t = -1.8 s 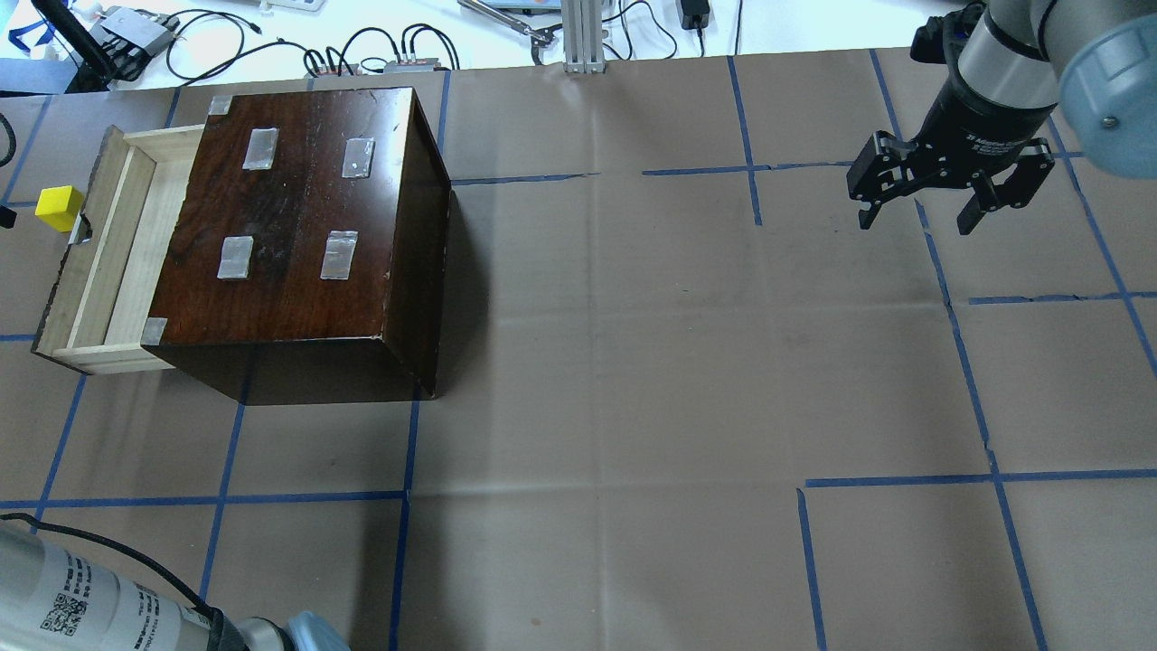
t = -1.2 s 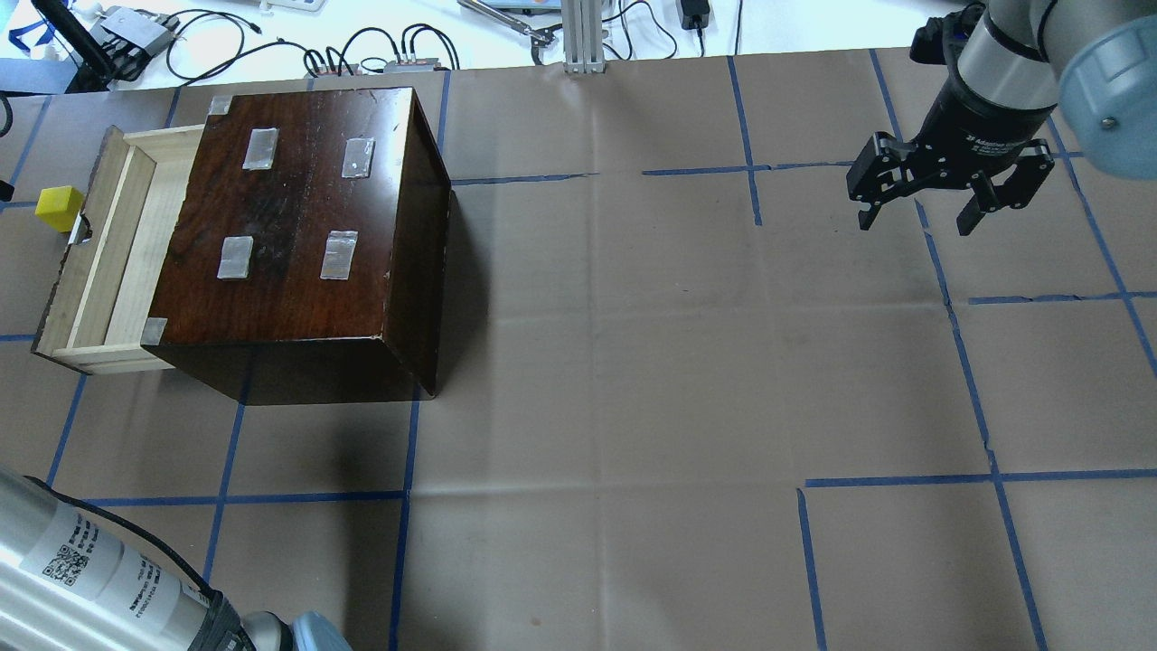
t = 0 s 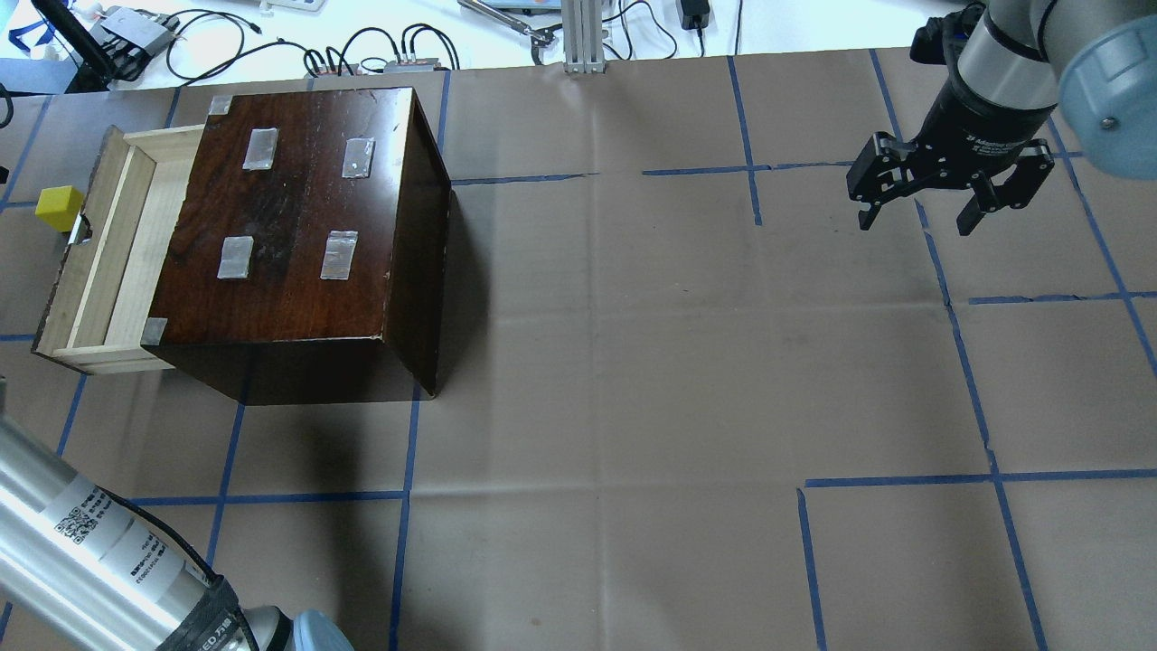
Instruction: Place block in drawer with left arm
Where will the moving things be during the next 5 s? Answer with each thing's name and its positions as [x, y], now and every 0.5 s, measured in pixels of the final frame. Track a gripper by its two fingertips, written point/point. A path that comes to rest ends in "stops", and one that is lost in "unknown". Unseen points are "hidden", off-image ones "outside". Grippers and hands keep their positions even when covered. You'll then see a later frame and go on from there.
yellow block: [60, 208] [60, 208] [60, 208] [57, 209] [47, 205] [15, 191] hidden hidden hidden [37, 229] [81, 240]
robot's left gripper: outside/[0, 175] outside/[40, 194] [27, 200]/[77, 198] [43, 206]/[87, 204] [45, 203]/[75, 202] outside/[27, 186] outside outside outside [23, 219]/[66, 212] [82, 234]/[123, 227]

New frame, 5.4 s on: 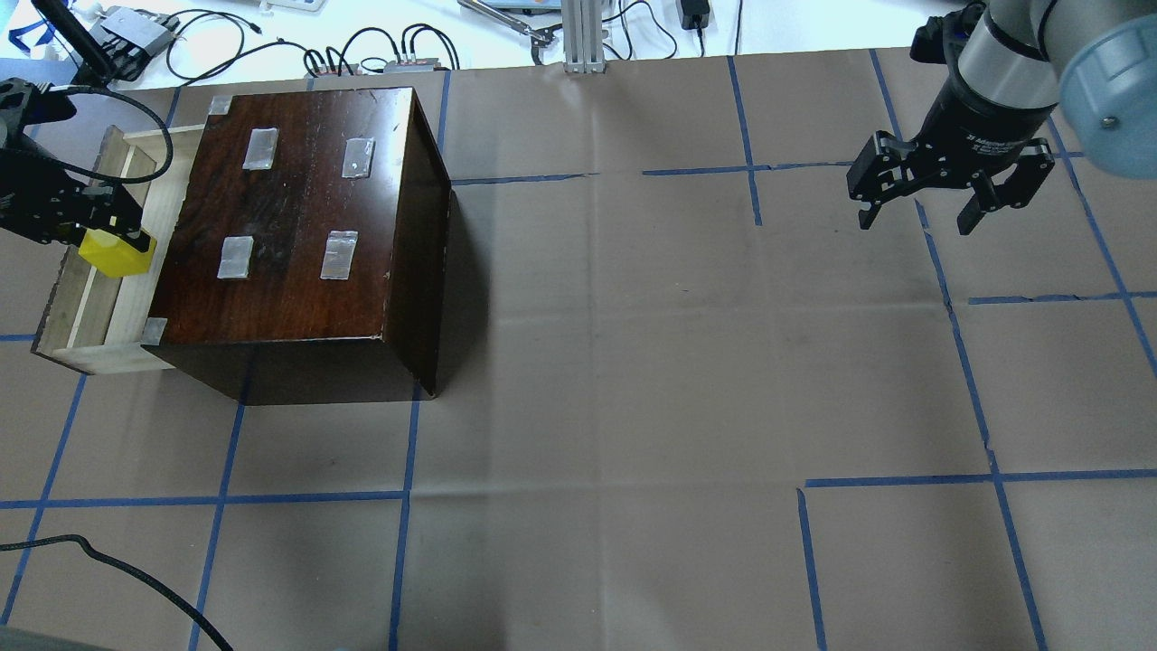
yellow block: [118, 250] [139, 260] stops
robot's left gripper: [106, 250]/[146, 244] [98, 249]/[149, 241] [54, 232]/[129, 222] [15, 237]/[100, 226] [60, 233]/[151, 215] [163, 225]/[256, 204] [257, 242]/[351, 226] [272, 258]/[366, 247] [272, 262]/[366, 251] [269, 258]/[364, 248] [267, 254]/[362, 244]

